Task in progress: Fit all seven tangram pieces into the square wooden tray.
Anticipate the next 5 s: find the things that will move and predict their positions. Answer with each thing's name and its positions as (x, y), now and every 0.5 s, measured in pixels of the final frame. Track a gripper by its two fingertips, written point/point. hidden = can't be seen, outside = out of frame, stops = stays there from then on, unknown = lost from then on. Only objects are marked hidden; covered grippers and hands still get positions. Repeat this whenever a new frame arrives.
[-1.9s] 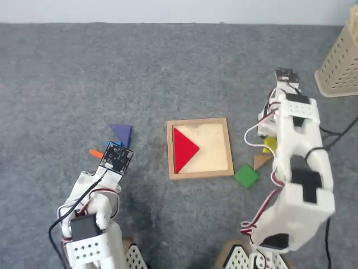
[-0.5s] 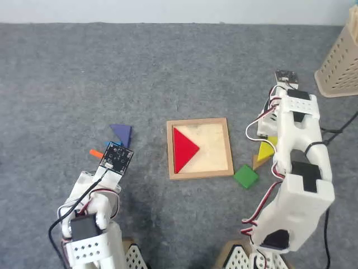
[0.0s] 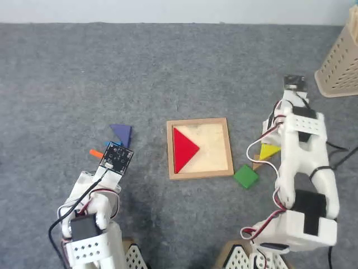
large yellow triangle: (270, 143) (271, 138) (270, 137) (270, 137) (271, 138) (273, 136) (272, 135) (273, 135) (273, 135) (274, 135) (277, 137)
right gripper: (270, 142)/(282, 143) (265, 138)/(276, 139) (264, 137)/(275, 138) (264, 136)/(277, 137) (257, 141)/(271, 139) (260, 140)/(274, 136) (261, 130)/(275, 128) (261, 131)/(275, 128) (260, 133)/(276, 128) (262, 133)/(279, 129) (268, 136)/(283, 135)

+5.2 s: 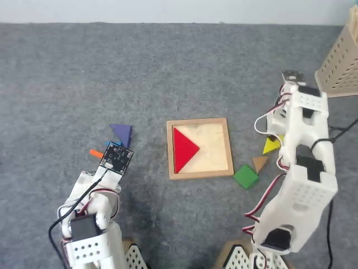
large yellow triangle: (277, 138) (276, 138) (275, 139) (273, 140) (273, 139) (270, 136) (268, 134) (268, 134) (268, 133) (268, 132) (267, 129)
right gripper: (271, 139)/(285, 138) (270, 137)/(283, 136) (268, 135)/(280, 135) (266, 135)/(278, 136) (263, 140)/(276, 140) (264, 134)/(278, 135) (262, 128)/(277, 130) (255, 129)/(272, 128) (254, 134)/(271, 132) (255, 134)/(271, 132) (258, 132)/(271, 128)

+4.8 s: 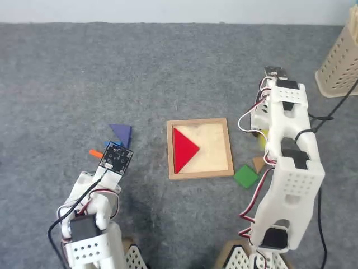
large yellow triangle: (268, 132) (264, 124) (262, 118) (263, 115) (254, 115) (232, 119) (219, 126) (209, 130) (205, 128) (202, 126) (200, 131)
right gripper: (256, 135)/(271, 132) (261, 126)/(270, 122) (257, 123)/(266, 117) (257, 120)/(264, 114) (249, 119)/(256, 114) (227, 123)/(233, 118) (213, 129)/(219, 123) (205, 132)/(209, 126) (203, 130)/(206, 124) (202, 128)/(204, 122) (202, 132)/(203, 123)

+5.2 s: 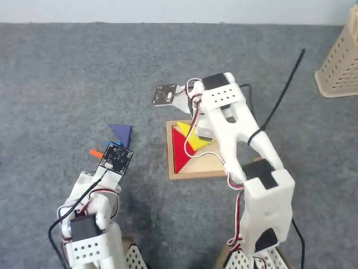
left gripper: (101, 180)/(105, 182) (101, 180)/(105, 182) (101, 180)/(105, 182) (101, 180)/(105, 182) (101, 180)/(105, 182) (98, 180)/(103, 181) (92, 179)/(97, 180) (81, 161)/(86, 163) (84, 148)/(89, 149) (96, 145)/(102, 146) (101, 152)/(111, 153)
right gripper: (202, 133)/(203, 123) (201, 133)/(208, 123) (203, 131)/(211, 123) (206, 123)/(214, 116) (240, 146)/(248, 140) (249, 160)/(258, 155) (251, 166)/(260, 162) (253, 168)/(261, 164) (256, 176)/(262, 173) (257, 182)/(262, 179) (257, 182)/(262, 179)

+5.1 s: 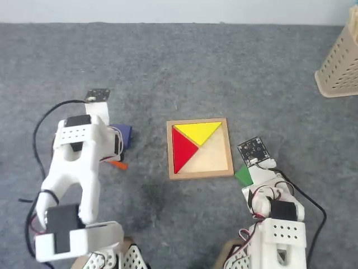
orange parallelogram: (109, 160) (104, 170) (105, 169) (108, 167) (113, 167) (110, 168) (105, 165) (138, 145) (186, 145) (194, 149) (199, 150)
left gripper: (102, 154)/(112, 155) (98, 163)/(115, 166) (100, 164)/(117, 167) (102, 161)/(119, 165) (104, 160)/(127, 167) (104, 166)/(131, 171) (103, 162)/(114, 164) (135, 141)/(142, 143) (184, 141)/(189, 146) (192, 145)/(197, 151) (195, 146)/(201, 153)

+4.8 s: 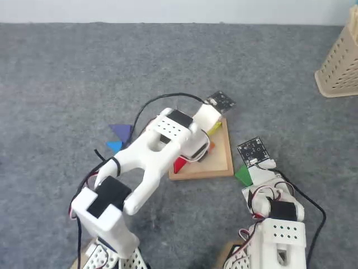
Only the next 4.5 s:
orange parallelogram: (199, 151) (200, 149) (205, 156) (205, 156) (211, 153) (214, 149) (214, 149) (216, 149) (219, 148) (220, 147)
left gripper: (197, 147)/(202, 154) (192, 144)/(199, 152) (190, 138)/(197, 146) (195, 141)/(201, 149) (204, 146)/(210, 152) (209, 138)/(214, 144) (201, 142)/(206, 147) (202, 145)/(207, 150) (206, 142)/(211, 147) (210, 153)/(215, 158)

